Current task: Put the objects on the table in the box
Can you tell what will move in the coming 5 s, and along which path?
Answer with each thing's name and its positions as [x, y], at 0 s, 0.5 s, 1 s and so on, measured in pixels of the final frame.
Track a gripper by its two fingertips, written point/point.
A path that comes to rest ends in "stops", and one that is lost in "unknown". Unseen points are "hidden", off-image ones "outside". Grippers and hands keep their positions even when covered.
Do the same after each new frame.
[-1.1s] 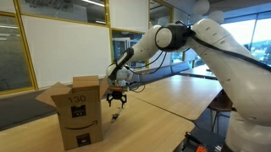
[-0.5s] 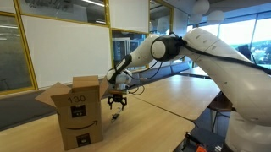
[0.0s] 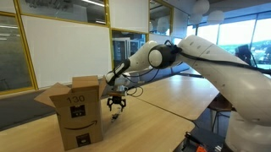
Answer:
thin metal utensil: [116, 116] [116, 116] [116, 116] [116, 116] [116, 116] [117, 116] [117, 115] [115, 107] [114, 92] [118, 77] [115, 68]
gripper: [122, 112]/[112, 111] [123, 115]/[113, 115] [123, 116]/[113, 115] [124, 116]/[114, 115] [124, 116]/[115, 116] [121, 116]/[117, 116] [121, 116]/[117, 116] [119, 106]/[115, 106] [118, 91]/[113, 90] [122, 77]/[118, 76] [121, 64]/[116, 64]

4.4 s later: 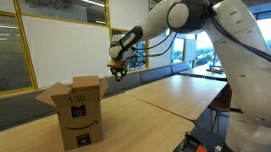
thin metal utensil: [118, 79] [115, 70] [113, 62] [105, 60] [97, 68] [92, 77] [91, 85] [88, 90] stops
gripper: [122, 80]/[117, 79] [122, 66]/[117, 66] [117, 59]/[111, 58] [110, 57]/[104, 57] [101, 63]/[95, 63] [95, 73]/[89, 73] [95, 83]/[89, 83] [98, 84]/[87, 85] [100, 81]/[87, 81] [107, 68]/[95, 68] [125, 61]/[113, 61]

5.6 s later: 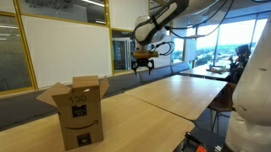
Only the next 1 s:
gripper: [149, 74]/[137, 75] [163, 89]/[151, 91] [167, 91]/[156, 94]

